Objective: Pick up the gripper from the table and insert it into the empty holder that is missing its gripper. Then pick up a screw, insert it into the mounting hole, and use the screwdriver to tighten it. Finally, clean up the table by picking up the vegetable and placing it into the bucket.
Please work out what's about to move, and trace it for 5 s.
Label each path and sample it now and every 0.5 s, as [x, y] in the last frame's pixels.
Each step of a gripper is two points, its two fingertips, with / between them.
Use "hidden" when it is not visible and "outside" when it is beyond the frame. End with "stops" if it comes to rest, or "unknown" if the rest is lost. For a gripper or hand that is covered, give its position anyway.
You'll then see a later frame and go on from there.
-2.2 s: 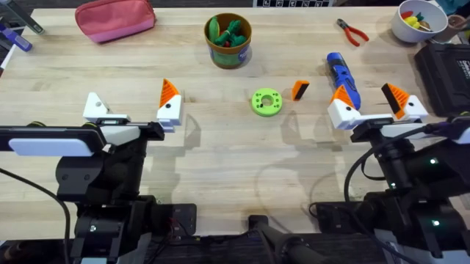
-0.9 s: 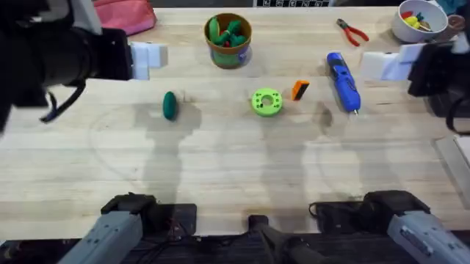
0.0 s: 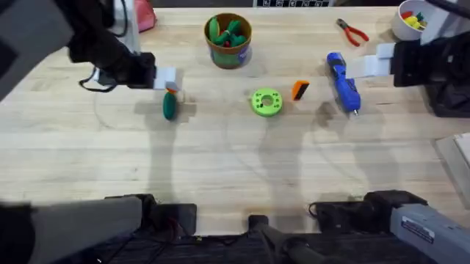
dark green toy cucumber: [170, 106] [170, 106] [161, 105] [160, 105] [163, 105] stops
left gripper: [110, 88]/[173, 91] [134, 99]/[182, 107] [149, 99]/[169, 108] [152, 98]/[166, 106] [156, 63]/[172, 71] [120, 51]/[175, 59] [75, 58]/[167, 63] [51, 62]/[157, 63] [58, 50]/[161, 46] [81, 52]/[175, 52] [128, 70]/[206, 93]

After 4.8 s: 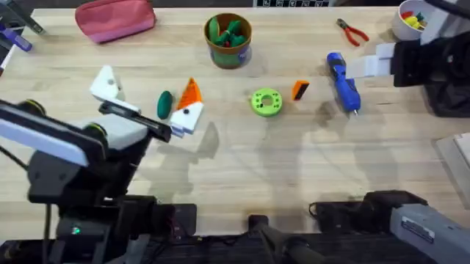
left gripper: [108, 65]/[192, 78] [158, 77]/[228, 117] [189, 99]/[241, 148] [196, 106]/[243, 159] stops
right gripper: [348, 71]/[424, 73] [348, 71]/[424, 73] [348, 71]/[424, 73] [348, 71]/[424, 73] [348, 71]/[424, 73] [348, 71]/[424, 73] [347, 72]/[424, 74] [342, 74]/[416, 76] [320, 78]/[380, 80] [298, 83]/[343, 84] [290, 85]/[324, 87]

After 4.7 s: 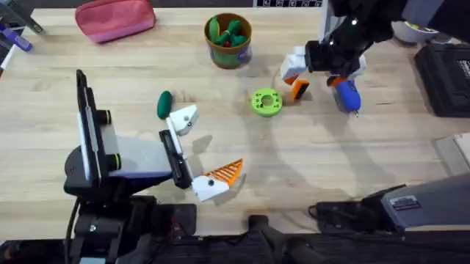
orange gripper finger with black pad: [300, 90] [300, 90] [300, 90] [300, 90] [304, 81] [313, 49] [293, 51] [256, 83] [247, 102] [236, 118] [222, 121]
right gripper: [289, 84]/[329, 86] [291, 86]/[321, 87] [293, 87]/[314, 89] [299, 87]/[309, 89] [306, 77]/[313, 81] [318, 46]/[324, 54] [303, 49]/[307, 58] [267, 82]/[269, 89] [259, 98]/[261, 107] [249, 112]/[252, 121] [235, 114]/[239, 123]

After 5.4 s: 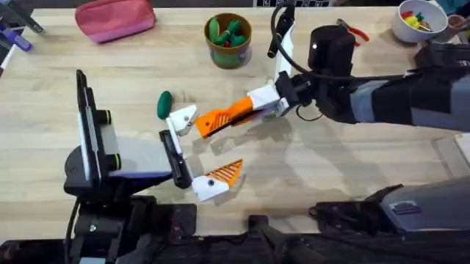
orange gripper finger with black pad: [215, 122] [211, 121] [211, 121] [210, 121] [206, 120] [202, 117] [200, 117] [198, 117] stops
right gripper: [228, 114]/[232, 124] [225, 113]/[228, 123] [225, 114]/[228, 124] [223, 113]/[227, 124] [219, 113]/[223, 123] [216, 109]/[220, 120] [213, 109]/[217, 120] [210, 110]/[215, 121] [208, 111]/[213, 122] stops

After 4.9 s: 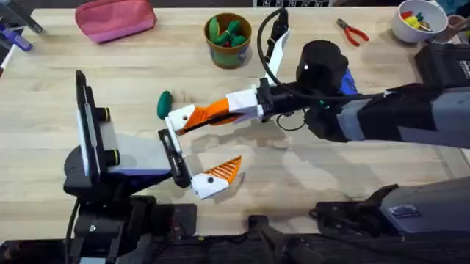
left gripper: [194, 105]/[242, 155] [194, 105]/[242, 155] [194, 105]/[242, 155] [200, 107]/[242, 156] [222, 115]/[242, 157] stops
right gripper: [206, 111]/[211, 122] [205, 111]/[210, 122] [205, 110]/[210, 122] [203, 109]/[211, 124] [205, 103]/[220, 121] [232, 82]/[251, 101] [249, 76]/[273, 89] [253, 94]/[278, 88] [255, 109]/[282, 89] [251, 113]/[276, 93] [250, 117]/[273, 98]

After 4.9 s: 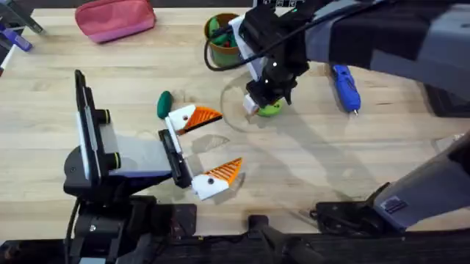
right gripper: [250, 117]/[273, 98] [251, 115]/[271, 100] [255, 110]/[266, 102] [258, 106]/[262, 103] [258, 106]/[262, 103] [258, 106]/[262, 103] [258, 106]/[262, 103] [258, 105]/[262, 102] [258, 101]/[262, 98] [258, 94]/[261, 91] [257, 89]/[261, 86]

